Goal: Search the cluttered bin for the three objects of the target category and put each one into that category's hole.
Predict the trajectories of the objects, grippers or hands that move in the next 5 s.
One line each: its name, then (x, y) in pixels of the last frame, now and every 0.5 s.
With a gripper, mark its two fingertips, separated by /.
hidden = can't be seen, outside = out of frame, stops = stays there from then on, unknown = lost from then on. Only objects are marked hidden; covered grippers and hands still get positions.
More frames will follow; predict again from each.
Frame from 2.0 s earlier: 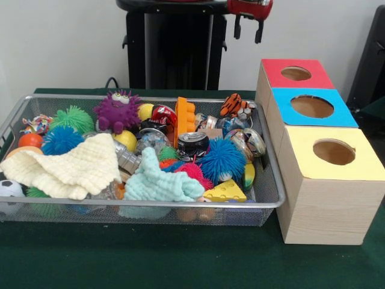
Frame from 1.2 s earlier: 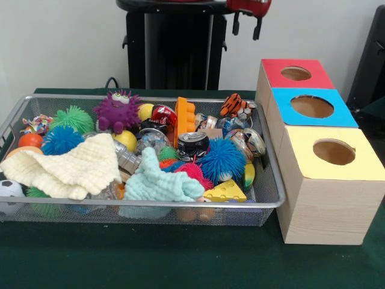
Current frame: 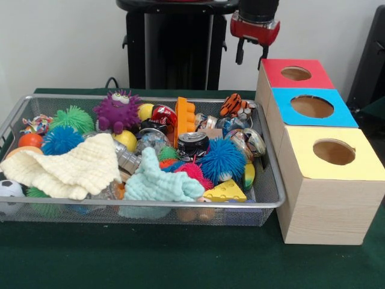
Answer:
gripper: (255, 68)/(239, 64) (247, 74)/(231, 69) (242, 84)/(226, 79) (245, 90)/(228, 86) (243, 96)/(227, 92) (246, 93)/(229, 89) (250, 82)/(232, 78) (254, 77)/(235, 74) (261, 83)/(243, 79) (262, 89)/(243, 85) (258, 92)/(239, 88)

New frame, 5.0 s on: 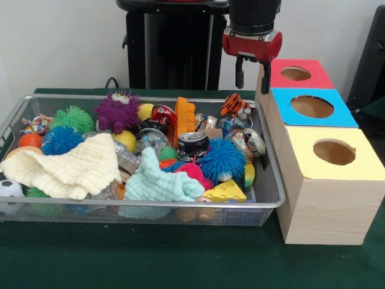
gripper: (259, 92)/(240, 88) (263, 85)/(243, 80) (260, 76)/(240, 71) (224, 89)/(206, 83) (206, 105)/(189, 98) (222, 109)/(205, 103) (232, 112)/(214, 106) (237, 119)/(219, 114) (253, 121)/(235, 117) (258, 115)/(240, 111) (253, 98)/(234, 94)

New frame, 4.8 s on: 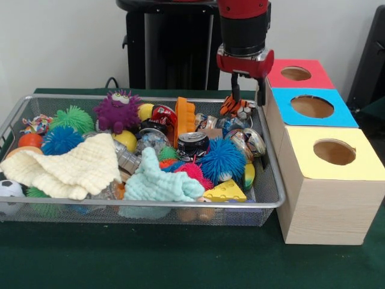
gripper: (254, 103)/(236, 100) (253, 87)/(234, 84) (262, 85)/(243, 82) (243, 90)/(225, 86) (214, 91)/(196, 86) (219, 96)/(202, 92) (228, 80)/(212, 77) (229, 69)/(214, 66) (233, 67)/(218, 64) (242, 70)/(227, 67) (247, 70)/(231, 66)

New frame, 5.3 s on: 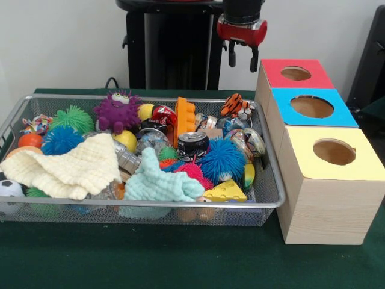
gripper: (248, 70)/(232, 67) (249, 70)/(233, 67) (252, 70)/(236, 67) (254, 70)/(238, 67) (253, 70)/(237, 67) (249, 71)/(233, 68) (249, 80)/(232, 77) (250, 88)/(232, 84) (248, 95)/(230, 91) (247, 99)/(230, 95) (247, 104)/(230, 100)

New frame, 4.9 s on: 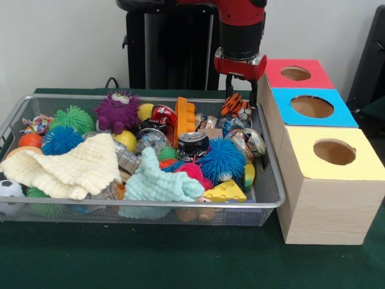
gripper: (247, 104)/(230, 100) (246, 104)/(229, 101) (246, 105)/(229, 101) (246, 105)/(229, 101) (246, 104)/(229, 101) (246, 104)/(229, 101) (244, 104)/(230, 101) (244, 104)/(230, 101) (237, 86)/(237, 86) (240, 59)/(240, 59) (246, 71)/(227, 67)

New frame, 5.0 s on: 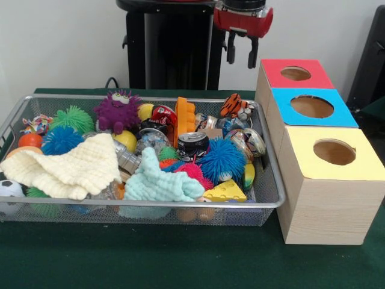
gripper: (244, 67)/(231, 64) (246, 76)/(228, 73) (247, 92)/(228, 88) (251, 106)/(231, 103) (255, 116)/(234, 113) (253, 115)/(232, 111) (229, 113)/(209, 109) (216, 107)/(197, 104) (222, 98)/(203, 95) (228, 93)/(210, 91) (233, 101)/(215, 98)

